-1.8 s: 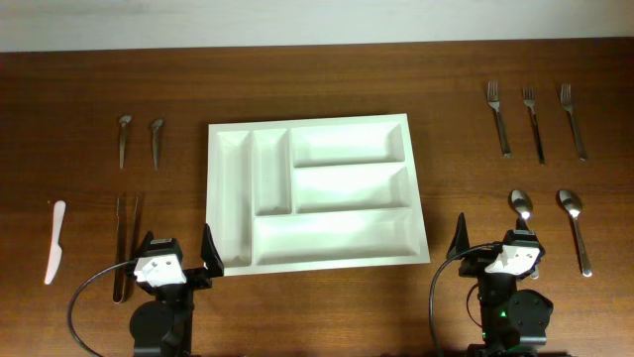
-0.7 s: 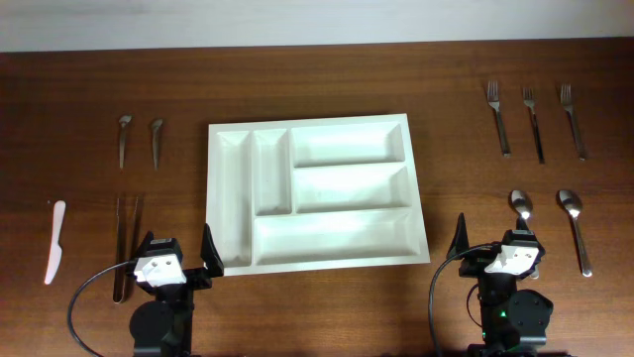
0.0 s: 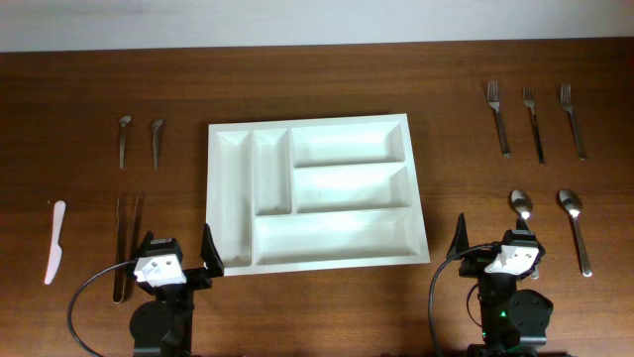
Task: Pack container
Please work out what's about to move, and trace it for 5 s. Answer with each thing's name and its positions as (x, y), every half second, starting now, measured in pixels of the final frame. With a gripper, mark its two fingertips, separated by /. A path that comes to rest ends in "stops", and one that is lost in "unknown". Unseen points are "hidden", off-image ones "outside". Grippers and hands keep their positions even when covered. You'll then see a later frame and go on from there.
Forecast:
robot's right gripper: (463, 216)/(516, 219) (463, 216)/(516, 219) (462, 216)/(515, 219) (465, 208)/(520, 209) (499, 157)/(565, 158) (498, 115)/(560, 108) (499, 115)/(554, 101) (480, 121)/(527, 106) (508, 122)/(554, 111) (487, 118)/(529, 108) (485, 114)/(525, 104)

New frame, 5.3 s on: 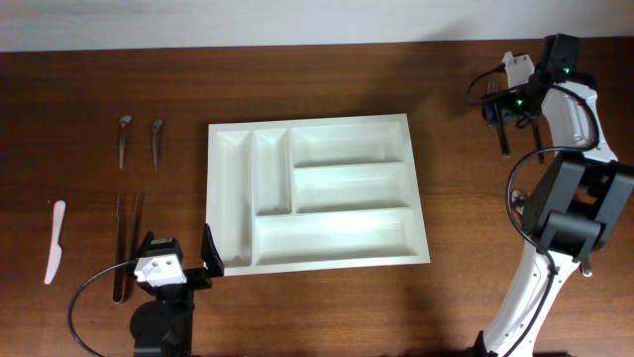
robot's right gripper: (483, 113)/(524, 103) (480, 117)/(520, 109) (479, 112)/(519, 107) (477, 115)/(516, 111) (477, 115)/(516, 112) (483, 117)/(521, 115) (476, 118)/(515, 114) (479, 117)/(506, 114) (487, 117)/(499, 115) (491, 115)/(496, 115) (496, 112)/(496, 112)

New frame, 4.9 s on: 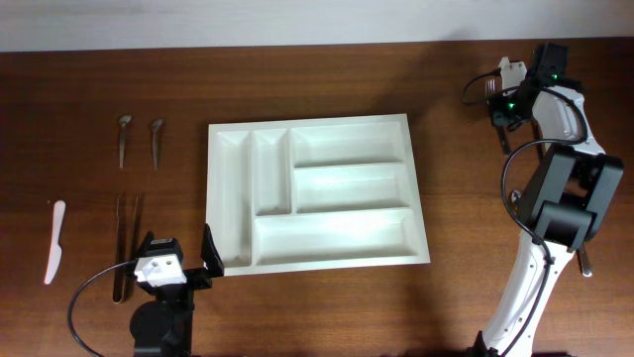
silver fork: (498, 116) (500, 111) (494, 95) (453, 94) (400, 122) (369, 141) (363, 158) (354, 180) (352, 186) (349, 203) (350, 199)
robot's right gripper: (496, 112)/(497, 112) (496, 112)/(497, 112) (495, 83)/(495, 83) (436, 82)/(436, 82) (377, 121)/(377, 121) (359, 141)/(359, 141) (355, 157)/(355, 157) (345, 186)/(345, 184) (347, 189)/(346, 187) (347, 193)/(346, 183) (353, 152)/(368, 116)

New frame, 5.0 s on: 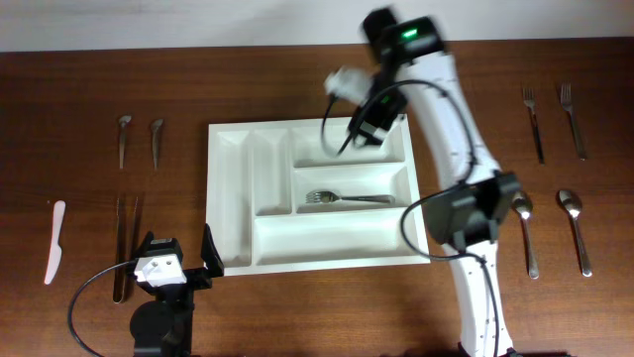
robot's right gripper: (358, 142)/(376, 107) (531, 61)/(582, 60) (526, 76)/(572, 76) (508, 113)/(550, 115) (514, 127)/(556, 131) (524, 129)/(566, 133) (519, 126)/(560, 129) (519, 126)/(558, 128) (522, 126)/(545, 126) (529, 124)/(537, 124) (532, 124)/(536, 124)

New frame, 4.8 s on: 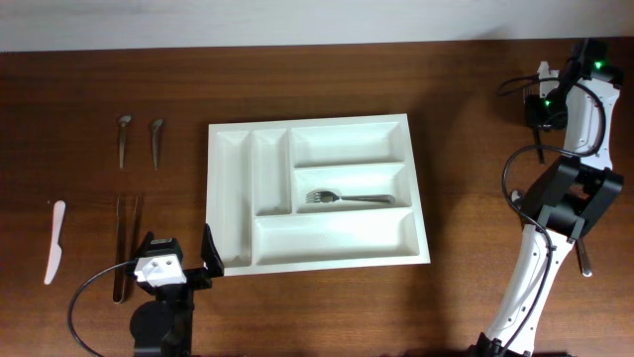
slim dark-handled fork: (535, 124) (534, 124) (534, 124) (513, 103) (470, 74) (417, 81) (362, 97) (350, 139) (350, 169) (350, 186) (347, 195)
robot's right gripper: (531, 124)/(537, 124) (534, 124)/(535, 124) (534, 124)/(534, 124) (508, 103)/(509, 103) (471, 69)/(471, 69) (397, 70)/(398, 70) (352, 91)/(352, 91) (343, 151)/(343, 150) (349, 180)/(349, 179) (350, 190)/(350, 190) (360, 190)/(360, 179)

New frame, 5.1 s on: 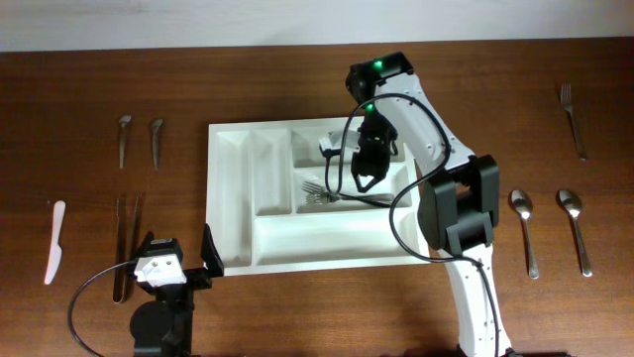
robot's right gripper: (362, 191)/(364, 176) (412, 133)/(439, 104) (535, 86)/(584, 78) (561, 47)/(612, 45) (555, 95)/(600, 102) (567, 118)/(613, 122) (565, 116)/(610, 123) (565, 112)/(610, 110) (556, 121)/(599, 120) (553, 120)/(595, 120) (551, 126)/(593, 126)

